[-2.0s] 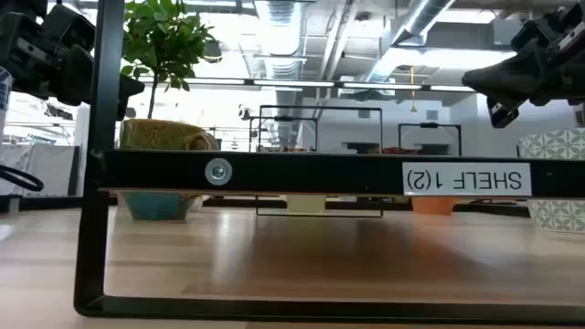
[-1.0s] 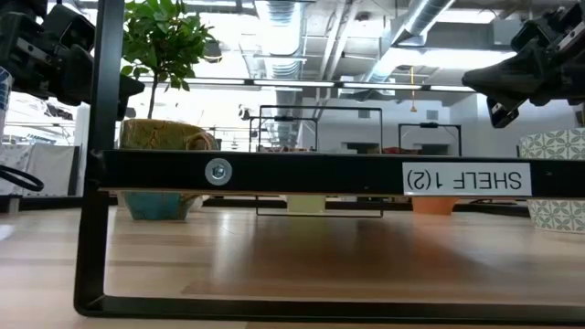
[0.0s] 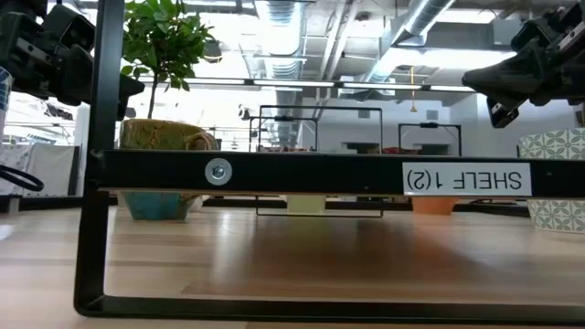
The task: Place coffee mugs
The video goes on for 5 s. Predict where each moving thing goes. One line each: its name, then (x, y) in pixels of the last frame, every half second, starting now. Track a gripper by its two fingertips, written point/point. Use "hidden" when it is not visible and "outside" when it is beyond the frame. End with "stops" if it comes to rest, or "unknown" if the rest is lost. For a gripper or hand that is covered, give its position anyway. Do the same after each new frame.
orange mug: (434, 186) (434, 186) (434, 186) (434, 186) (434, 186) (434, 186) (434, 186) (434, 186) (433, 158) (432, 123) (422, 107)
robot's right gripper: (464, 82)/(461, 85) (464, 82)/(461, 85) (464, 82)/(461, 85) (464, 82)/(461, 85) (464, 82)/(461, 85) outside (399, 72)/(403, 75) (412, 146)/(425, 147) (416, 180)/(428, 179) (439, 154)/(440, 154) (422, 27)/(422, 29)

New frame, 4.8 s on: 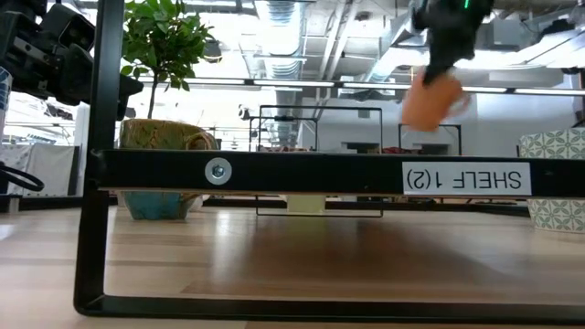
orange mug: (431, 101) (408, 117) (385, 132) (371, 142) (371, 143) (368, 144) stops
robot's left gripper: (138, 86)/(138, 86) (138, 86)/(138, 86) (138, 86)/(138, 86) (138, 86)/(138, 86) (138, 86)/(138, 86) (138, 86)/(138, 86) (138, 86)/(138, 86) (138, 86)/(138, 86) (138, 86)/(138, 86) (141, 85)/(141, 85) (158, 42)/(154, 36)
robot's right gripper: (423, 79)/(424, 80) (412, 23)/(411, 25) (388, 125)/(387, 125) (373, 129)/(372, 129) (371, 129)/(369, 129) (369, 129)/(367, 129) (378, 119)/(371, 118) (403, 57)/(399, 62) (417, 45)/(417, 54) (399, 35)/(402, 43) (391, 45)/(394, 51)

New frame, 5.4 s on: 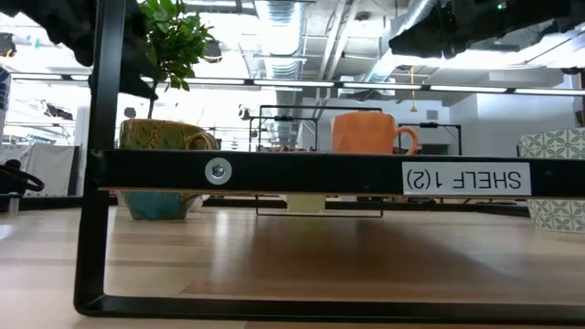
brown and teal glazed mug: (162, 169) (162, 169) (163, 168) (211, 132) (260, 116) (287, 128) (292, 133) stops
robot's left gripper: (157, 98)/(158, 81) (147, 147)/(155, 139) (154, 143)/(157, 138) (219, 50)/(219, 50) (269, 94)/(269, 94) (285, 105)/(285, 104) (286, 106)/(287, 104) (284, 85)/(285, 83) (249, 10)/(248, 7) (207, 28)/(206, 26) (195, 98)/(197, 95)
robot's right gripper: (390, 43)/(393, 50) (390, 44)/(393, 51) (390, 44)/(393, 51) (390, 43)/(393, 50) (385, 54)/(388, 60) (381, 61)/(385, 65) (381, 60)/(385, 65) (381, 60)/(385, 65) (381, 59)/(385, 64) stops

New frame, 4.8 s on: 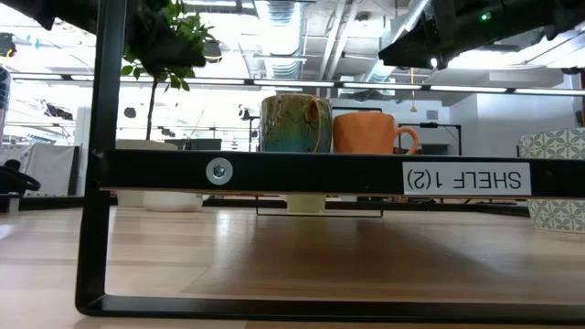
white mug with lettering: (175, 182) (175, 182) (175, 182) (177, 134) (179, 87) (214, 74) (262, 87) (276, 108) (290, 129) (295, 133) (295, 133)
robot's left gripper: (205, 65)/(205, 63) (185, 139)/(190, 136) (177, 173)/(183, 173) (174, 179)/(174, 179) (183, 97)/(182, 97) (160, 4)/(158, 4) (224, 81)/(222, 81) (245, 106)/(241, 106) (257, 106)/(245, 108) (267, 99)/(244, 105) (229, 47)/(213, 43)

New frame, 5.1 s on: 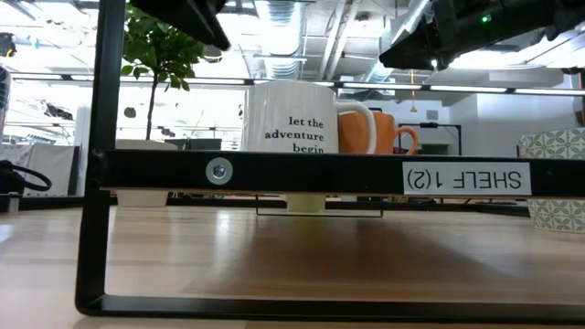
green and white patterned mug: (559, 180) (559, 180) (559, 180) (559, 180) (559, 180) (558, 180) (535, 127) (476, 100) (425, 118) (405, 129) (398, 134)
robot's left gripper: (226, 41)/(212, 36) (191, 12)/(185, 4) (184, 11)/(177, 2) stops
robot's right gripper: (380, 58)/(385, 63) (380, 56)/(384, 62) (389, 58)/(397, 69) (518, 119)/(531, 126) (537, 137)/(550, 138) (547, 168)/(556, 160) (531, 134)/(532, 134) (430, 72)/(429, 74) (413, 117)/(412, 117) (385, 114)/(385, 115) (381, 104)/(380, 109)

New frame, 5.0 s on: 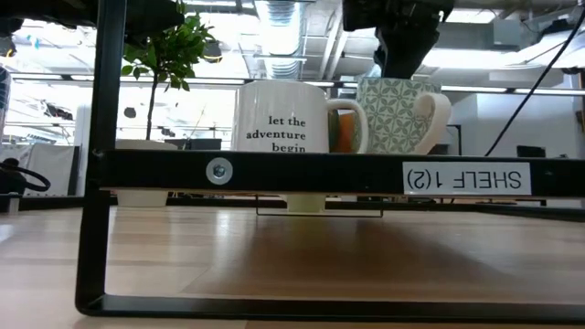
green and white patterned mug: (398, 134) (385, 134) stops
blue patterned mug: (2, 114) (2, 114) (2, 114) (2, 114) (2, 114) (2, 114) (2, 114) (2, 114) (2, 114) (10, 111) (18, 90)
robot's left gripper: (183, 15)/(177, 7) (183, 15)/(177, 7) (183, 20)/(177, 12) (183, 18)/(177, 11) (183, 18)/(177, 11) (172, 20)/(154, 5) (39, 22)/outside outside outside outside outside
robot's right gripper: (381, 104)/(380, 109) (383, 86)/(381, 94) (418, 76)/(418, 78) (395, 51)/(397, 61) (388, 33)/(390, 43) (388, 34)/(390, 44) stops

